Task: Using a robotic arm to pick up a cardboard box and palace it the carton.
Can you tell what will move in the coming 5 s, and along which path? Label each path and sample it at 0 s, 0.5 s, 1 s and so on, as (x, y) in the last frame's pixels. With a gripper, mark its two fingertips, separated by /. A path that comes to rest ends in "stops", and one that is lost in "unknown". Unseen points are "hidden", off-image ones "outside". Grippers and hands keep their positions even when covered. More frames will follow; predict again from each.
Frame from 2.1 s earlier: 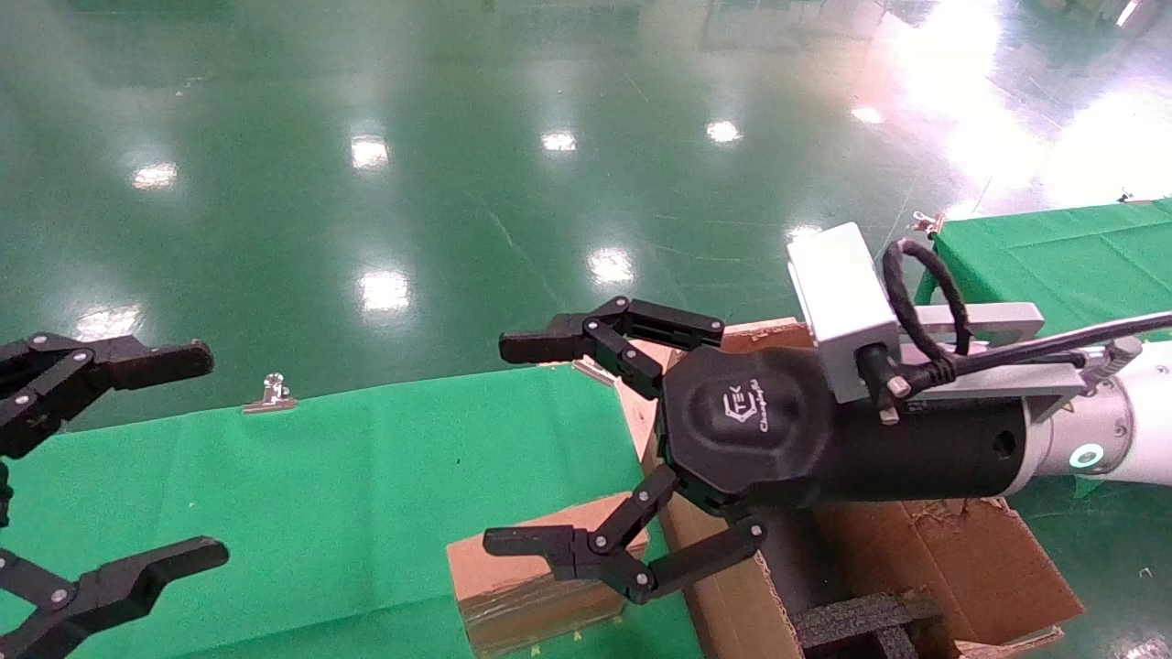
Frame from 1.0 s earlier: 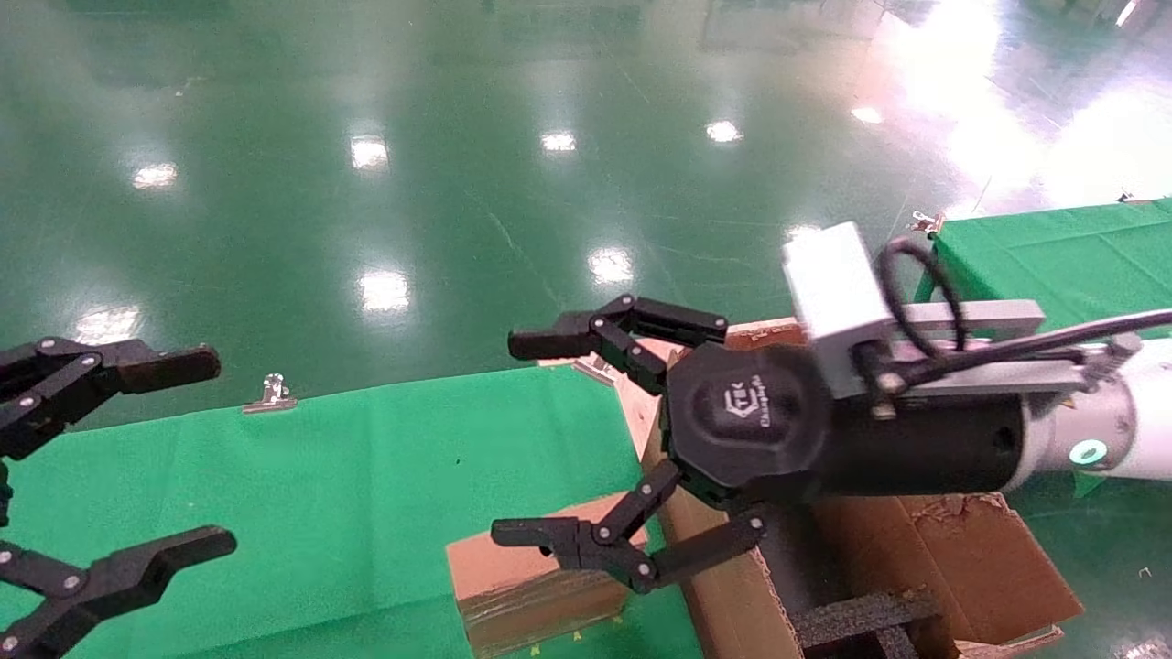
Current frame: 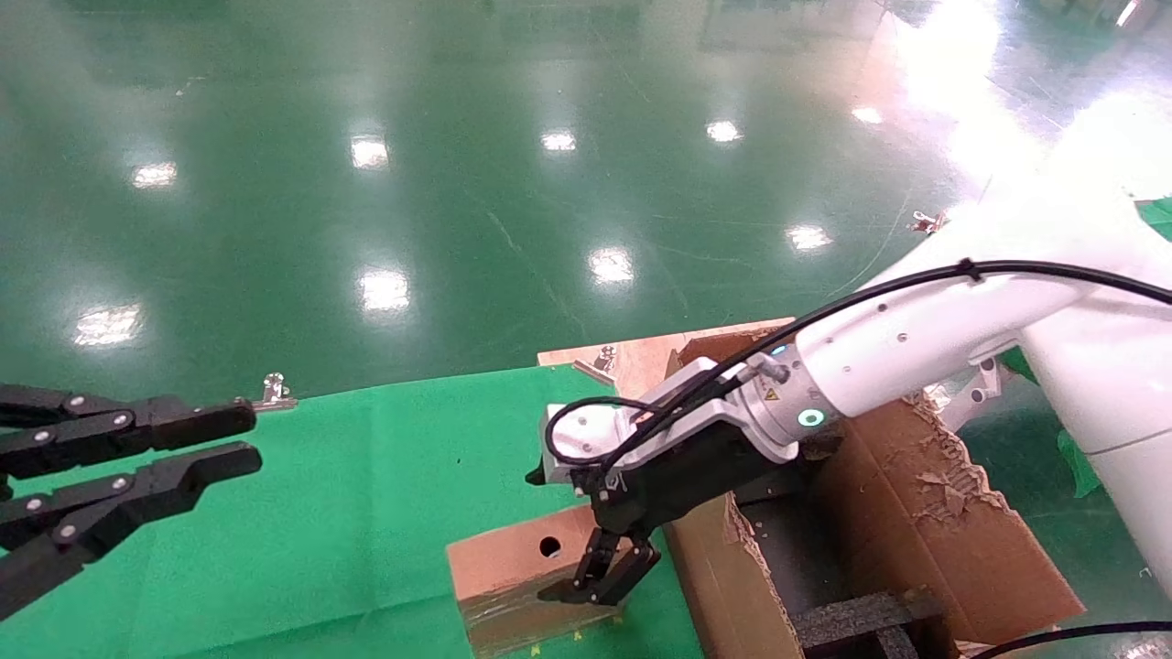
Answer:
small cardboard box: (546, 573) (546, 573) (546, 573) (546, 573) (549, 558) (559, 466) (613, 312) (764, 318) (889, 371) (971, 439) (956, 443)
robot's left gripper: (107, 500)/(104, 450) (109, 479)/(108, 468) (109, 478)/(108, 468) (107, 497)/(104, 451) (91, 541)/(84, 421) (66, 577)/(59, 402) (57, 588)/(51, 397) stops
robot's right gripper: (545, 588)/(534, 494) (580, 588)/(557, 501) (589, 592)/(563, 509) (584, 587)/(562, 517) (574, 570)/(563, 534) (578, 466)/(572, 447) (616, 330)/(611, 311) (754, 316)/(751, 298) (938, 361)/(937, 344) (999, 419)/(997, 404) (980, 432)/(983, 420)

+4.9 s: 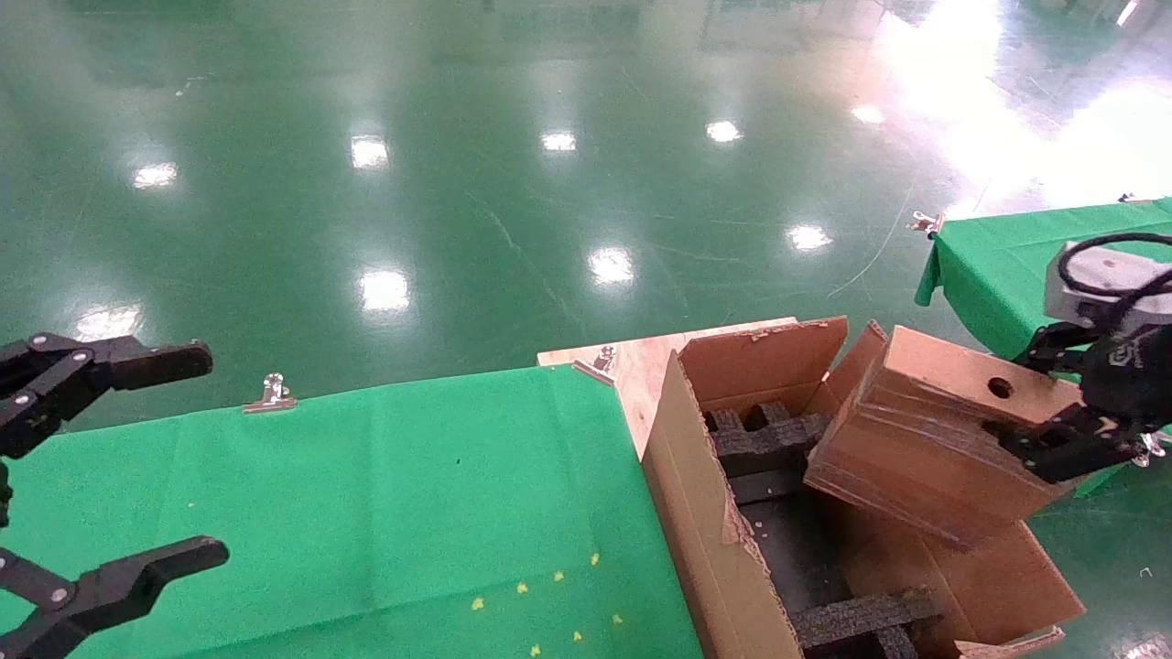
small cardboard box: (950, 438) (979, 467) (981, 468) (956, 470) (938, 476) (929, 471) (921, 466) (902, 481) (891, 496) (883, 512) (877, 522)
robot's right gripper: (982, 427)/(983, 415) (995, 451)/(1003, 444) (992, 452)/(1001, 447) (979, 453)/(989, 450) (950, 467)/(960, 465) (931, 446)/(940, 443) (927, 438)/(937, 435) (909, 461)/(918, 458) (894, 489)/(903, 486) (883, 511)/(891, 508) (872, 526)/(880, 523)

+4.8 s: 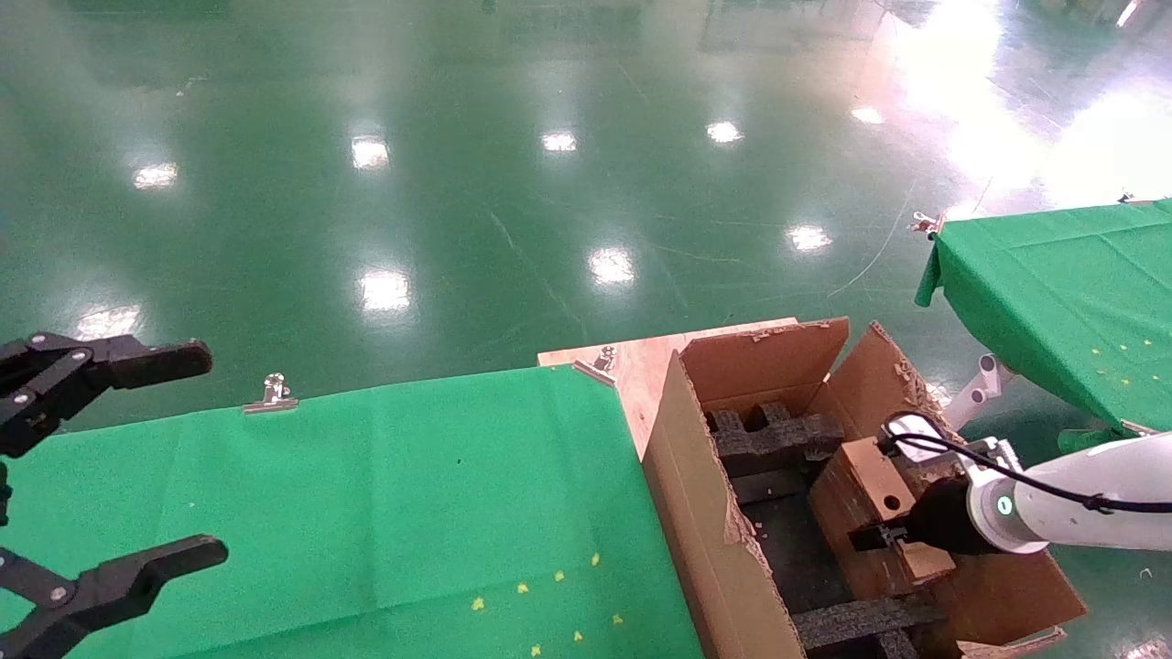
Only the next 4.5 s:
small cardboard box: (879, 522) (874, 523) (873, 521) (871, 520) (859, 527) (848, 535) stops
robot's right gripper: (876, 522)/(884, 519) (867, 526)/(875, 523) (861, 522)/(875, 516) (856, 501)/(889, 488) (820, 407)/(871, 387) (723, 363)/(777, 344) (683, 370)/(734, 349) (600, 401)/(645, 357) (522, 444)/(557, 368) (481, 486)/(502, 371)

